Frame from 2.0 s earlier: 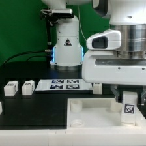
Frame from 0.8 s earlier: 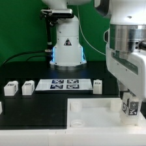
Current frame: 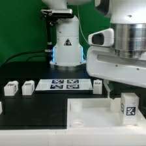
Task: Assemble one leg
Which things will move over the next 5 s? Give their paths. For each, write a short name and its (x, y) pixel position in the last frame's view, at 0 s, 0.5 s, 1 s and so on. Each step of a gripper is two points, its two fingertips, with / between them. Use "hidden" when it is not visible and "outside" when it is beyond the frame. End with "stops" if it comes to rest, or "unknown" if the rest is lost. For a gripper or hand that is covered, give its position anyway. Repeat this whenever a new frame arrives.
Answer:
gripper: (116, 99)/(144, 106) (114, 104)/(145, 103) (114, 106)/(141, 103) (123, 105)/(135, 104) (124, 104)/(138, 106) (126, 102)/(135, 107) (128, 102)/(132, 108) (123, 99)/(140, 111) (117, 102)/(145, 109) (115, 105)/(145, 105) (120, 105)/(140, 105)

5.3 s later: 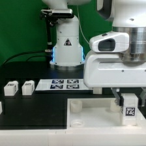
white table leg with tags: (130, 110) (129, 110) (129, 110) (130, 110) (128, 110) (129, 110) (129, 110) (128, 110) (127, 109) (122, 108) (121, 108)
white square tabletop: (104, 115) (104, 115) (104, 115) (104, 114) (104, 115) (104, 115) (104, 115) (103, 114) (102, 113) (98, 111) (97, 111)
gripper: (124, 105)/(137, 105) (124, 104)/(137, 106) (125, 102)/(133, 107) (127, 102)/(130, 107) (124, 99)/(135, 111) (119, 100)/(145, 109) (115, 104)/outside (119, 105)/(139, 105) (123, 105)/(137, 106) (114, 101)/(127, 106) (115, 102)/(121, 108)

